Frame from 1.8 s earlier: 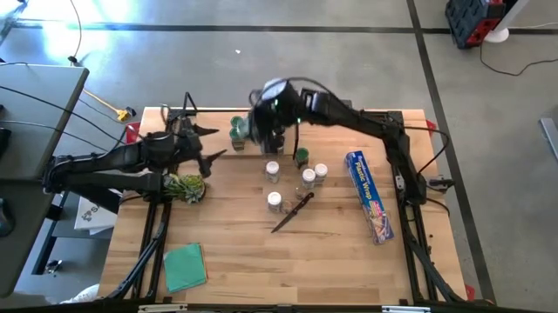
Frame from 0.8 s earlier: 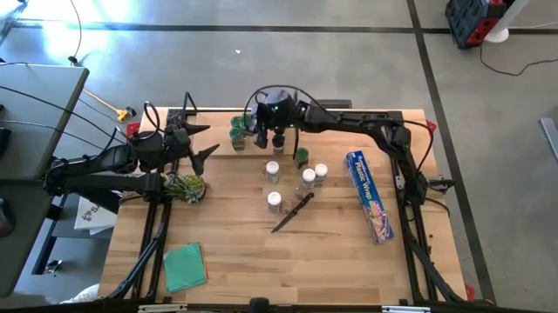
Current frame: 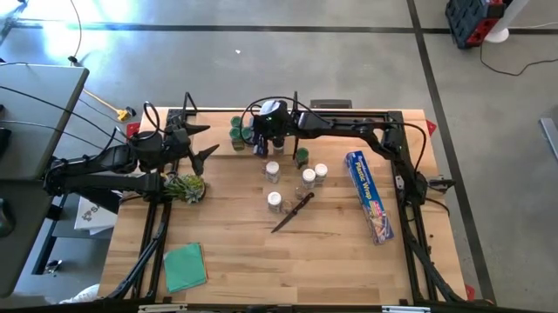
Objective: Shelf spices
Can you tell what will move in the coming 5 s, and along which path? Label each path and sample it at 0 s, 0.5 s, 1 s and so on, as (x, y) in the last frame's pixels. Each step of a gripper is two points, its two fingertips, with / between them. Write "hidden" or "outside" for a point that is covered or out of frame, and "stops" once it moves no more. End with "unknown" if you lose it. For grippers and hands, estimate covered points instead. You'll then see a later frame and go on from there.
green-lidded spice jar: (248, 137) (248, 139) (248, 139) (249, 138) (250, 134) (250, 131) (248, 134) (248, 133) (250, 129) stops
robot's right gripper: (245, 141)/(247, 132) (246, 144)/(248, 133) (247, 142)/(249, 129) (247, 139)/(249, 126) (249, 133)/(250, 120) (245, 129)/(248, 115) (246, 149)/(247, 140) (250, 139)/(251, 135) (250, 133)/(250, 129) stops

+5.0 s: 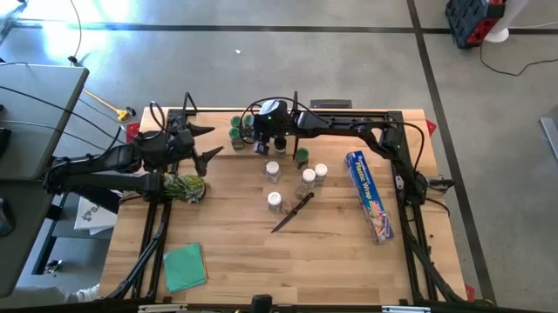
robot's left gripper: (216, 129)/(224, 147) (218, 128)/(227, 145) (218, 129)/(227, 145) (218, 129)/(227, 146) (218, 129)/(226, 146) (218, 130)/(227, 146) (214, 119)/(226, 130) (220, 105)/(232, 114) (227, 107)/(238, 117) (231, 109)/(241, 119) (234, 112)/(243, 123)
robot's right gripper: (250, 132)/(250, 129) (248, 128)/(249, 124) (269, 147)/(269, 143) (280, 156)/(280, 151) (282, 149)/(282, 145) (267, 138)/(267, 133) (254, 122)/(255, 118) (254, 114)/(255, 111) (248, 130)/(249, 126) stops

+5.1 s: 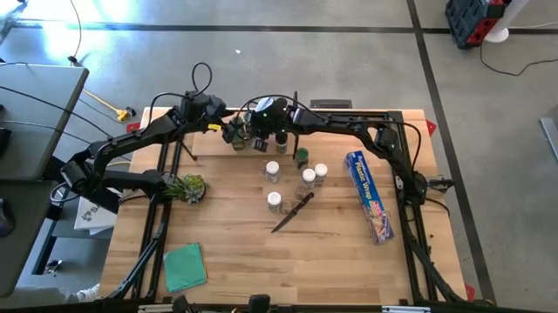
robot's left gripper: (234, 112)/(243, 123) (234, 112)/(243, 123) (234, 112)/(243, 123) (234, 112)/(243, 123) (232, 113)/(241, 124) (223, 108)/(232, 120) stops
robot's right gripper: (249, 131)/(250, 127) (249, 130)/(250, 126) (248, 129)/(249, 125) (247, 125)/(248, 121) (245, 115)/(246, 111) (260, 112)/(261, 108) (256, 116)/(257, 112) (258, 112)/(259, 108) (254, 110)/(256, 106) stops

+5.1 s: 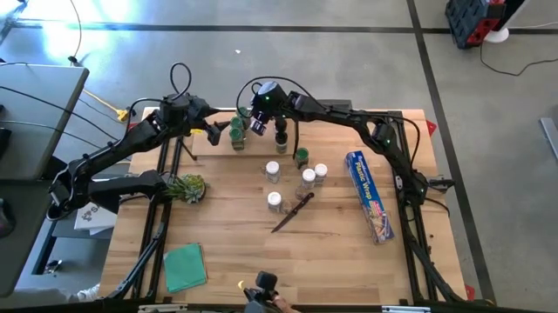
robot's left gripper: (219, 110)/(229, 122) (219, 111)/(229, 123) (221, 101)/(233, 110) (232, 90)/(236, 93) (242, 94)/(242, 94) (239, 103)/(239, 103) (235, 107)/(235, 107) (242, 109)/(242, 109) (234, 107)/(234, 107) (219, 114)/(219, 114) (226, 118)/(226, 118)
robot's right gripper: (251, 114)/(253, 110) (246, 114)/(248, 111) (246, 107)/(247, 103) (271, 140)/(271, 138) (277, 192)/(277, 192) (277, 195)/(277, 195) (277, 195)/(277, 195) (276, 192)/(276, 192) (268, 174)/(268, 174) (251, 126)/(251, 126) (251, 116)/(251, 116)

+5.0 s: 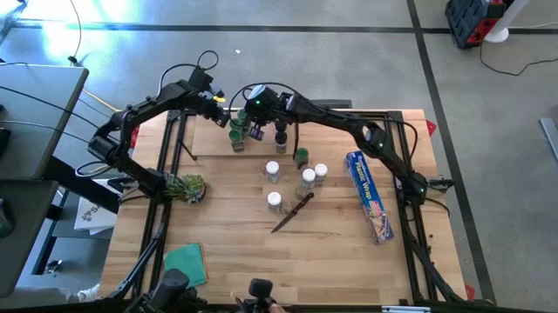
robot's left gripper: (226, 118)/(226, 118) (233, 120)/(233, 120) (233, 123)/(233, 123) (232, 124)/(232, 124) (230, 125)/(230, 125) (214, 130)/(214, 130) (216, 123)/(216, 123) (205, 100)/(205, 100) (200, 102)/(200, 102) (200, 108)/(200, 108) (203, 110)/(203, 110)
robot's right gripper: (251, 116)/(251, 116) (249, 115)/(249, 115) (247, 116)/(247, 116) (245, 116)/(245, 116) (245, 119)/(245, 119) (255, 125)/(255, 125) (237, 155)/(237, 155) (230, 148)/(230, 148) (231, 143)/(231, 143) (241, 147)/(241, 147) (240, 143)/(240, 143)

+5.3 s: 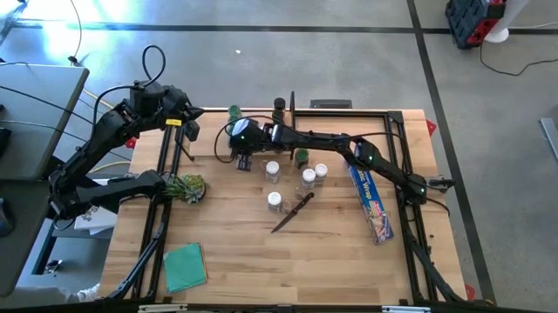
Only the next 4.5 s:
robot's left gripper: (203, 110)/(203, 110) (203, 112)/(203, 112) (203, 112)/(203, 112) (203, 112)/(203, 112) (203, 112)/(203, 112) (202, 116)/(202, 116) (214, 127)/(214, 127) (225, 135)/(227, 136) (227, 131)/(228, 133) (217, 106)/(218, 107)
robot's right gripper: (234, 147)/(234, 147) (233, 140)/(233, 140) (234, 139)/(234, 139) (240, 140)/(240, 140) (238, 137)/(238, 137) (235, 135)/(235, 135) (248, 114)/(248, 114) (267, 123)/(267, 123) (271, 130)/(271, 130) (273, 130)/(273, 130)

